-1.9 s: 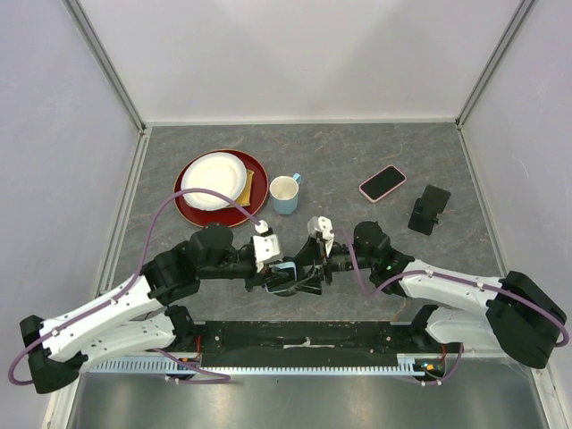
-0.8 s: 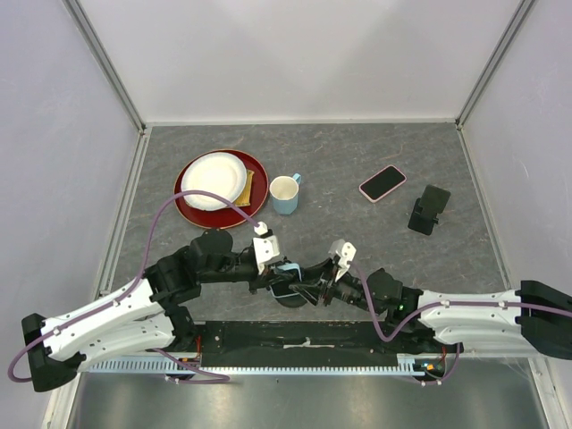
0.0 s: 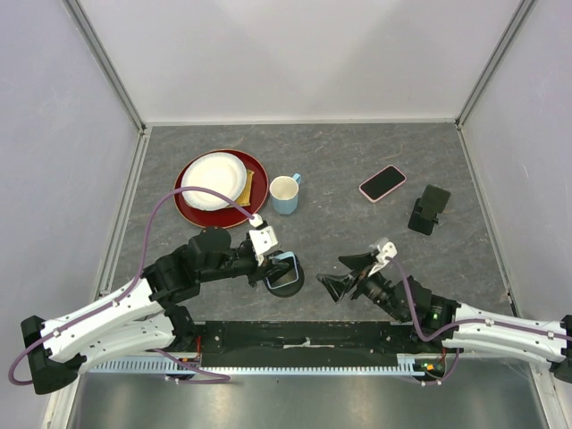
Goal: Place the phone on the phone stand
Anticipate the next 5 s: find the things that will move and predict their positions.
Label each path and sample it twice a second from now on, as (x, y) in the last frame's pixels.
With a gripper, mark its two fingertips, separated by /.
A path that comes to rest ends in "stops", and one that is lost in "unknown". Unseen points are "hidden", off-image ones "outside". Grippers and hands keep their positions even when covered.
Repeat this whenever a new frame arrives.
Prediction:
light blue phone: (283, 270) (285, 269) (286, 268) (286, 268) (286, 268) (286, 269) (286, 270) (278, 267) (239, 253) (217, 245) (203, 260)
black round-base phone stand: (285, 278) (284, 277) (283, 277) (283, 277) (283, 277) (283, 277) (284, 278) (277, 280) (232, 264) (211, 264) (198, 280)
robot's left gripper: (287, 260)/(288, 261) (285, 257)/(288, 263) (275, 244)/(288, 269) (265, 247)/(280, 263) (264, 248)/(282, 257) (273, 249)/(293, 263) (287, 260)/(288, 260) (281, 265)/(282, 266) (238, 242)/(239, 242) (212, 232)/(213, 233) (197, 248)/(198, 248)
robot's right gripper: (318, 275)/(337, 258) (291, 286)/(304, 261) (284, 290)/(294, 265) (284, 288)/(294, 266) (281, 281)/(290, 267) (292, 287)/(305, 268) (307, 281)/(322, 263) (316, 279)/(332, 262) stops

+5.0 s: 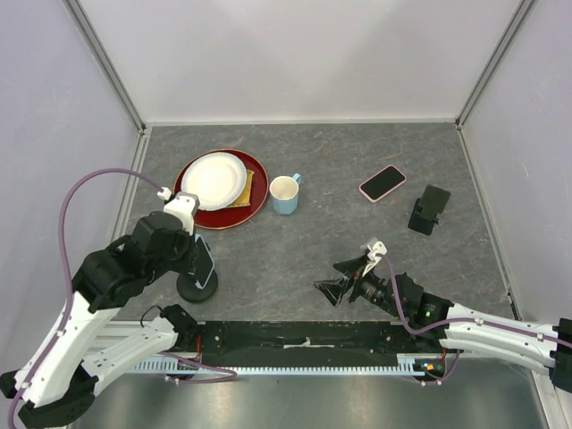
light blue phone: (202, 262) (198, 273) (206, 275) stops
black round-base phone stand: (197, 282) (195, 294) (207, 292) stops
robot's left gripper: (195, 250)/(196, 250) (191, 261)/(192, 261) (200, 264)/(201, 264) (193, 257)/(209, 261) (181, 238)/(199, 243) (262, 174)/(277, 181) (247, 181)/(261, 189) (263, 179)/(275, 183) (258, 165)/(269, 169) (269, 171)/(278, 175) (272, 174)/(281, 177)
robot's right gripper: (315, 282)/(333, 265) (313, 284)/(330, 267) (313, 283)/(330, 266) (313, 283)/(330, 266) (314, 282)/(332, 266) (322, 264)/(348, 260) (389, 208)/(416, 224) (425, 201)/(452, 217) (418, 196)/(446, 209) (421, 199)/(449, 211) (416, 200)/(438, 207)

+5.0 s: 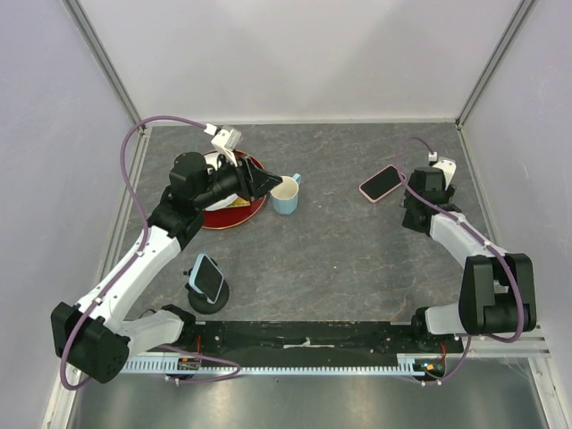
black folding phone stand: (422, 208) (378, 234) (324, 258) (316, 260) (316, 260) (316, 260) (316, 260) (316, 260) (308, 256) (243, 234) (213, 244)
robot's left gripper: (273, 174)/(281, 178) (280, 178)/(288, 182) (291, 187)/(297, 190) (298, 193)/(304, 196) (313, 209)/(321, 217) (313, 225)/(322, 233) (314, 240)/(319, 245) (316, 243)/(317, 244) (308, 240)/(308, 240) (240, 220)/(240, 220) (214, 234)/(214, 234)
robot's right gripper: (413, 200)/(435, 207) (372, 227)/(395, 227) (319, 259)/(337, 246) (309, 260)/(333, 241) (353, 234)/(383, 233) (378, 234)/(407, 243) (378, 235)/(407, 244) (376, 235)/(405, 243) stops

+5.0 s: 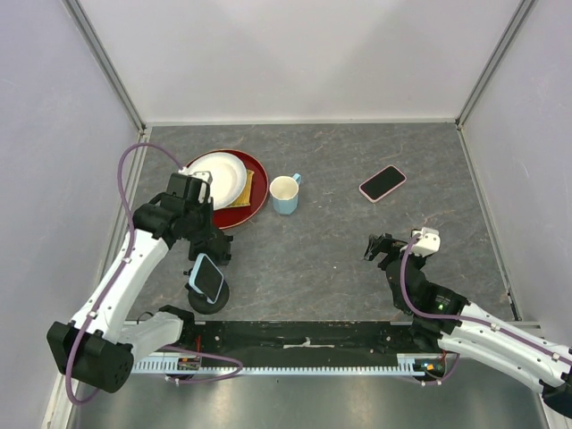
black folding phone stand: (211, 245) (218, 245) (226, 246) stops
robot's left gripper: (213, 234)/(213, 234) (219, 232)/(219, 232) (210, 232)/(220, 231) (200, 227)/(218, 225) (246, 188)/(264, 190) (255, 167)/(277, 174) (213, 166)/(236, 171) (221, 168)/(243, 172) (224, 168)/(245, 173) stops
robot's right gripper: (373, 236)/(402, 243) (372, 236)/(401, 243) (371, 236)/(400, 243) (371, 236)/(400, 243) (367, 240)/(397, 245) (368, 236)/(399, 242) (365, 182)/(391, 194) (368, 172)/(388, 189) (375, 176)/(394, 193) stops

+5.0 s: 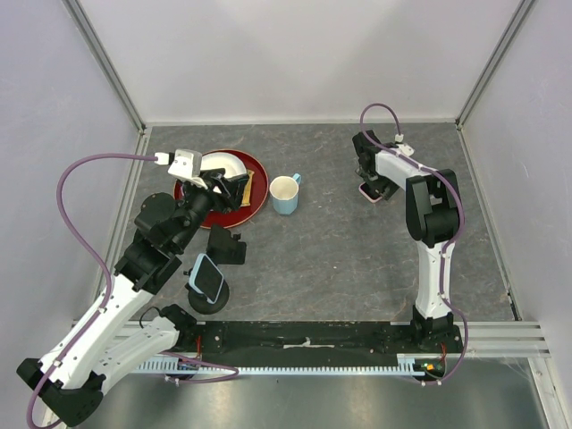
pink phone: (382, 183) (385, 203) (379, 220) (366, 221) (343, 214) (327, 213) (325, 214) (328, 229) (332, 244) (330, 252) (331, 270)
robot's left gripper: (226, 168)/(247, 174) (227, 169)/(248, 174) (256, 177)/(275, 185) (295, 198)/(309, 211) (313, 218)/(327, 239) (314, 219)/(326, 236) (311, 221)/(312, 222) (310, 237)/(311, 238) (314, 253)/(314, 254) (309, 251)/(309, 253) (310, 275)/(310, 277)
robot's right gripper: (373, 179)/(391, 196) (379, 198)/(395, 212) (370, 221)/(389, 231) (361, 218)/(374, 231) (341, 213)/(347, 229) (319, 208)/(325, 224) (313, 207)/(322, 221) (334, 241)/(361, 233) (342, 266)/(363, 246) (343, 258)/(366, 242) (333, 284)/(341, 263)

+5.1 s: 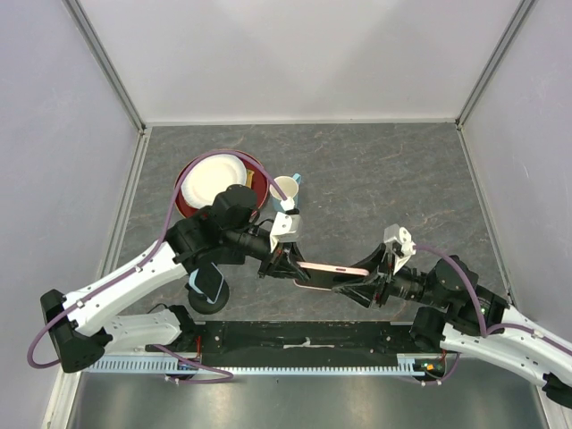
pink phone: (332, 276) (335, 263) (337, 250) (336, 240) (335, 237) (326, 235) (250, 212) (234, 220) (227, 228) (222, 235) (222, 235)
robot's left gripper: (310, 276)/(310, 278) (316, 247)/(314, 267) (316, 218)/(318, 236) (320, 230)/(320, 232) (315, 229)/(315, 231) (307, 226)/(308, 227) (237, 207)/(238, 207) (209, 226)/(211, 226) (210, 232)/(212, 232) stops
robot's right gripper: (332, 286)/(335, 274) (325, 278)/(325, 276) (336, 256)/(336, 254) (337, 244)/(338, 242) (333, 245)/(333, 243) (324, 253)/(330, 237) (330, 248)/(351, 237) (339, 250)/(360, 241) (340, 251)/(360, 243) stops

